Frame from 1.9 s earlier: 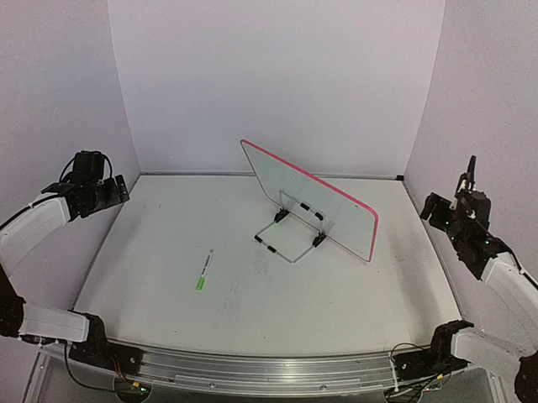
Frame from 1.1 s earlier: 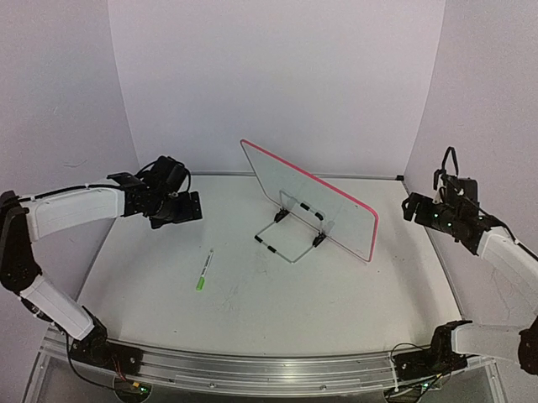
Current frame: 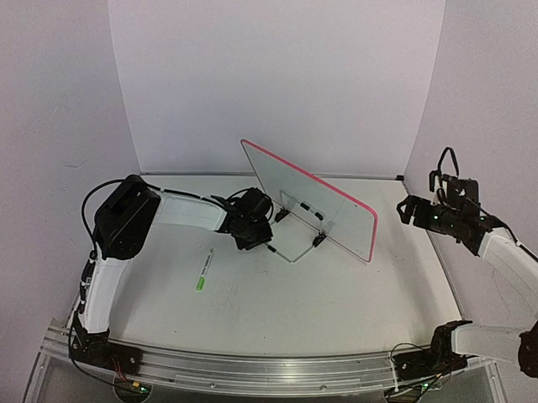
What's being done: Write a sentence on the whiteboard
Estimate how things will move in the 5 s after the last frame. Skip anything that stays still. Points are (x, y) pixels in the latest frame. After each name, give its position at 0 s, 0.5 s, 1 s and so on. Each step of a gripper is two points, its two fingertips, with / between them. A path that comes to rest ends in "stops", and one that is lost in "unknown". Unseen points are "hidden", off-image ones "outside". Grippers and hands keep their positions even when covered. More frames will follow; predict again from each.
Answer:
pink-framed whiteboard: (308, 201) (299, 205) (289, 208) (282, 211) (278, 212) (275, 211) (270, 209) (266, 207) stops
left gripper: (266, 234)/(269, 239) (263, 224)/(265, 229) (260, 213)/(261, 219) (250, 211)/(250, 218) (238, 206)/(239, 211) (222, 199)/(223, 206) (199, 197)/(201, 209) (175, 196)/(178, 217) (164, 224)/(168, 246) (165, 255)/(170, 275) (189, 271)/(193, 287)
right gripper: (398, 205)/(402, 222) (374, 212)/(376, 223) (350, 219)/(351, 224) (322, 244)/(322, 248) (304, 256)/(304, 260) (291, 257)/(291, 261) (274, 264)/(272, 268) (262, 264)/(259, 269) (261, 261)/(257, 267) (264, 256)/(264, 267) (274, 255)/(278, 272)

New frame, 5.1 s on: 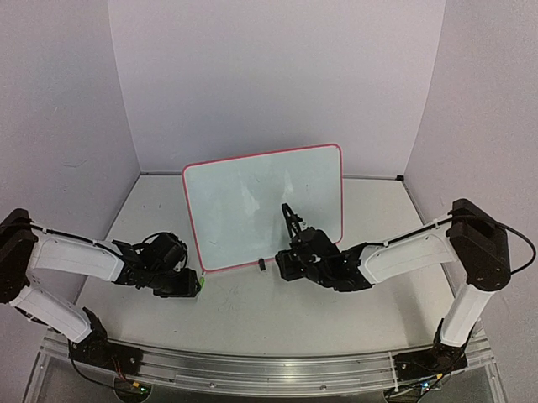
white marker pen: (205, 268) hidden hidden hidden (178, 245) (198, 251) (230, 264) (258, 273) (270, 277) stops
green marker cap: (200, 284) hidden hidden hidden (170, 265) (182, 270) (212, 278) (232, 288) (241, 290) stops
left gripper: (196, 276)/(199, 291) (200, 280)/(202, 288) (197, 287)/(199, 290) (178, 282)/(180, 285) (167, 268)/(170, 271) (179, 272)/(180, 276) (208, 279)/(209, 283) (227, 288)/(228, 292) (237, 290)/(236, 295) stops
right gripper: (277, 255)/(281, 274) (281, 254)/(284, 275) (286, 247)/(290, 269) (285, 243)/(289, 263) (278, 231)/(282, 243) (273, 213)/(275, 219) (262, 245)/(274, 254) (257, 256)/(267, 269) (253, 264)/(263, 274) (253, 272)/(263, 279) (255, 274)/(264, 280)

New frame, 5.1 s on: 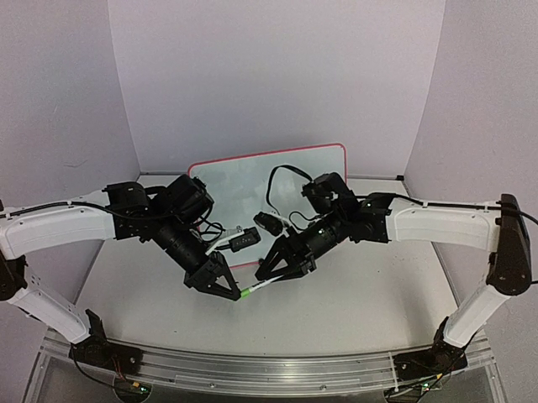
white marker pen: (272, 279) (272, 277) (272, 275) (273, 271) (285, 261) (303, 246) (323, 233) (329, 233) (327, 237) stops
green marker cap: (244, 293) (245, 292) (244, 289) (242, 286) (234, 289) (225, 293) hidden hidden hidden hidden hidden
left gripper: (240, 293)/(239, 297) (240, 292)/(240, 296) (238, 289)/(240, 298) (244, 284)/(245, 291) (244, 284)/(243, 289) (234, 287)/(233, 292) (215, 277)/(215, 281) (214, 290)/(212, 295) (218, 295)/(216, 299) (220, 292)/(218, 297) (211, 273)/(211, 278)
right gripper: (256, 275)/(264, 280) (261, 280)/(264, 285) (262, 276)/(265, 281) (262, 273)/(266, 278) (278, 261)/(281, 266) (303, 244)/(306, 249) (320, 232)/(321, 236) (322, 231)/(323, 235) (320, 235)/(321, 239) stops

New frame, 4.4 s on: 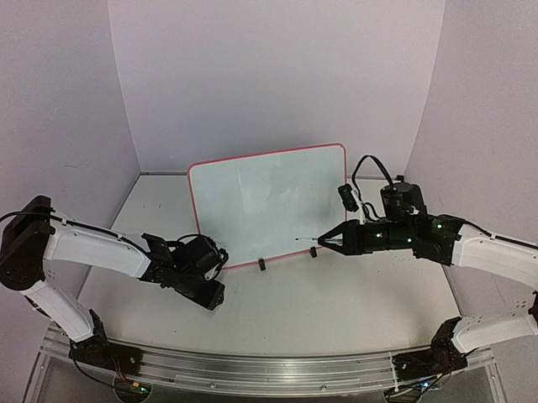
white marker pen: (325, 239) (326, 239) (326, 238) (315, 236) (283, 217) (258, 195) (246, 186) (240, 186) (239, 182) (232, 173) (230, 180)
left gripper: (222, 297)/(219, 302) (214, 278)/(213, 283) (205, 259)/(207, 264) (190, 207)/(192, 213) (185, 184)/(186, 189) (190, 181)/(191, 186) (192, 177)/(192, 181) stops
right gripper: (318, 238)/(319, 243) (318, 238)/(319, 242) (319, 238)/(319, 242) (307, 235)/(308, 239) (277, 216)/(277, 220) (251, 193)/(251, 197) (238, 184)/(239, 188) (232, 185)/(232, 189) (230, 180)/(231, 184) (223, 171)/(224, 175) (221, 178)/(222, 182)

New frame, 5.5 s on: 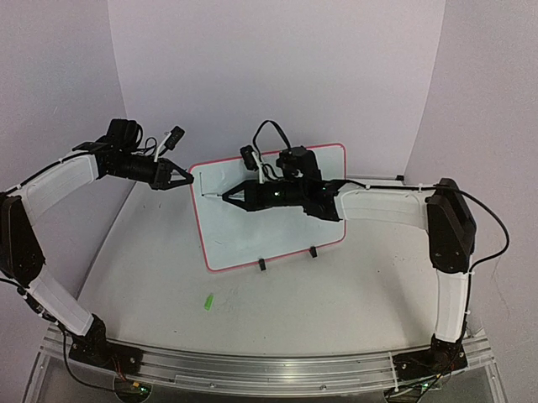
white marker pen: (231, 197) (233, 200) (238, 184) (234, 185) (231, 191) (236, 197) (239, 196) (247, 183) (243, 183) (242, 191) (242, 197)
right gripper: (222, 195)/(223, 199) (224, 199)/(225, 203) (228, 182)/(229, 186) (225, 183)/(226, 188) (222, 189)/(222, 193) (227, 195)/(228, 199) (230, 194)/(231, 199) (238, 180)/(238, 185) (235, 181)/(235, 185) (232, 188)/(233, 192) (233, 194)/(234, 199)

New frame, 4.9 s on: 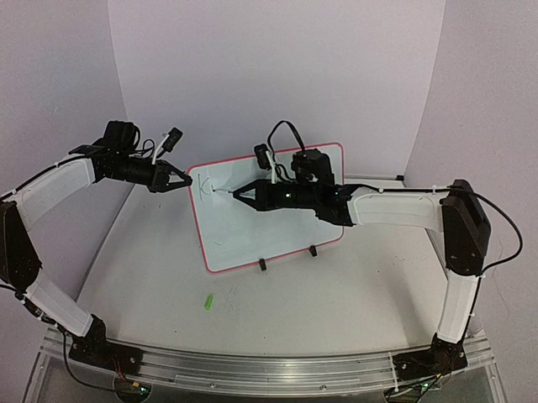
white marker pen: (242, 195) (243, 201) (242, 187) (240, 181) (240, 183) (243, 185) (244, 186) (245, 189) (246, 197) (245, 195) (245, 191)
right gripper: (233, 192)/(234, 196) (234, 198)/(234, 203) (233, 184)/(234, 189) (232, 179)/(232, 183) (231, 180)/(231, 184) (235, 183)/(235, 187) (236, 185)/(237, 189) (236, 187)/(236, 191) (237, 195)/(238, 199) (237, 193)/(237, 198) (236, 188)/(236, 192)

